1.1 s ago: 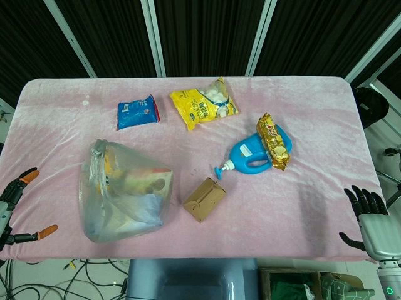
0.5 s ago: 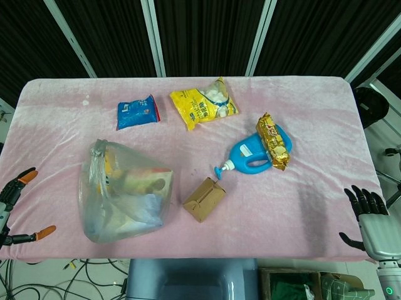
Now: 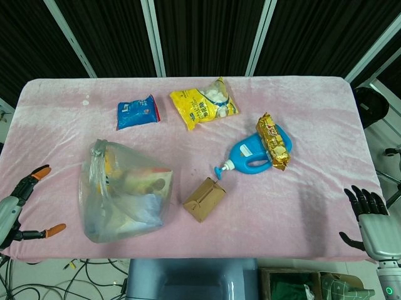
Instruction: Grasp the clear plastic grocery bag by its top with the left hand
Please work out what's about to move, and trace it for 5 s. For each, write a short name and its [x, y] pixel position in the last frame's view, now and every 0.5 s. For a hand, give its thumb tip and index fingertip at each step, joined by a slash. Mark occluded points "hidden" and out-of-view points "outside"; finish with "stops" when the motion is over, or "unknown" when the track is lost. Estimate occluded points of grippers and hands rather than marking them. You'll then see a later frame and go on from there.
clear plastic grocery bag: [124, 193] [124, 193] [124, 193] [124, 193] [125, 193] [126, 194] [128, 194] [129, 193] [136, 189] [148, 184] [210, 165]
brown cardboard box: [204, 199] [204, 199] [204, 199] [204, 199] [204, 199] [204, 199] [204, 199] [204, 199] [204, 199] [204, 199] [245, 206]
left robot hand: [66, 225]/[51, 168] [75, 210]/[66, 155] [90, 205]/[86, 152] [107, 205]/[108, 152] [127, 203]/[129, 153] [147, 198]/[147, 149] [163, 193]/[165, 150] [163, 185]/[158, 162] [167, 172]/[147, 167] [177, 157]/[145, 163] [218, 142]/[184, 149]

